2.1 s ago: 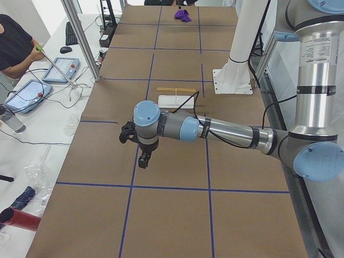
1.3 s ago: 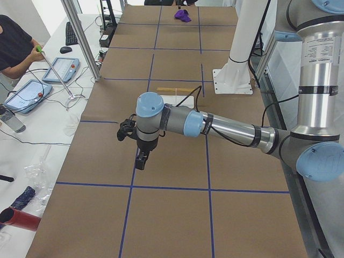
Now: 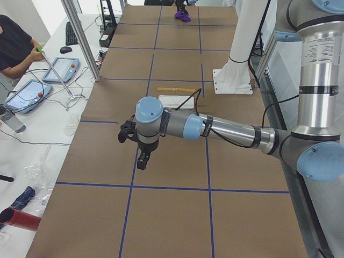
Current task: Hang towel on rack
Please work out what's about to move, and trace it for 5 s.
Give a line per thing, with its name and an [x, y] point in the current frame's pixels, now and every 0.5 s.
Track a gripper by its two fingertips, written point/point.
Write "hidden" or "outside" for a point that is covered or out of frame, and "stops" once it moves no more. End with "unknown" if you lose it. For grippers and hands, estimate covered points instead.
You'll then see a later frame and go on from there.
purple towel: [183, 16] [183, 16] [182, 16] [182, 16] [180, 19] [175, 27] [170, 34] [169, 40] [171, 47] [173, 49] [173, 50]
robot's left gripper: [144, 167]/[151, 149] [144, 165]/[152, 147] [144, 164]/[152, 147] [142, 163]/[151, 146] [136, 159]/[146, 142] [136, 143]/[142, 125] [137, 114]/[137, 97] [145, 78]/[142, 63] [161, 57]/[155, 43] [168, 45]/[159, 33] [173, 39]/[164, 30]
robot's right gripper: [183, 16]/[180, 12] [185, 17]/[182, 14] [184, 17]/[183, 17] [181, 14]/[181, 14] [177, 4]/[177, 4] outside [163, 4]/[163, 4] [166, 17]/[166, 17] [169, 23]/[169, 23] [171, 25]/[171, 25] [171, 25]/[171, 25]

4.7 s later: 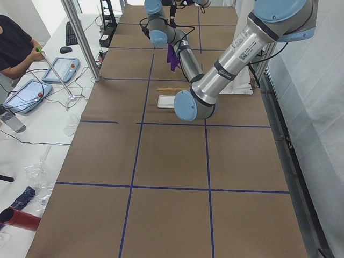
purple towel: [173, 50] [174, 50] [174, 51] [173, 52] [172, 53] [172, 57] [170, 68] [168, 78] [167, 87] [167, 92] [166, 98]
robot's left gripper: [170, 41]/[161, 31] [174, 37]/[166, 29] [174, 35]/[168, 29] [172, 32]/[172, 32] [172, 32]/[172, 32] [173, 37]/[173, 37] [175, 49]/[175, 49] [168, 66]/[168, 66] [161, 89]/[161, 89] [159, 97]/[159, 97] [156, 108]/[154, 101]
robot's right gripper: [171, 25]/[171, 25] [172, 25]/[172, 25] [171, 25]/[171, 25] [171, 25]/[171, 25] [171, 24]/[171, 25] [171, 15]/[172, 17] [170, 11]/[171, 13] [167, 13]/[170, 13] stops

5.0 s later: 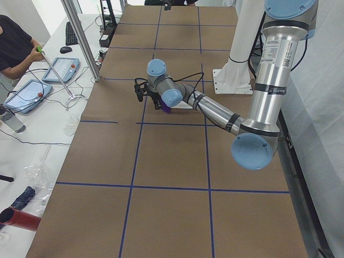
robot's left gripper: [156, 108]/[154, 101] [153, 121]/[154, 107] [136, 140]/[144, 126] [126, 164]/[136, 149] [130, 175]/[139, 158] [133, 181]/[140, 163] [136, 182]/[141, 163] [142, 174]/[146, 156] [147, 175]/[153, 157] stops
robot's right gripper: [166, 11]/[169, 11] [165, 11]/[167, 8] [167, 9]/[167, 4] [172, 4]/outside [174, 0]/outside [177, 1]/outside stops

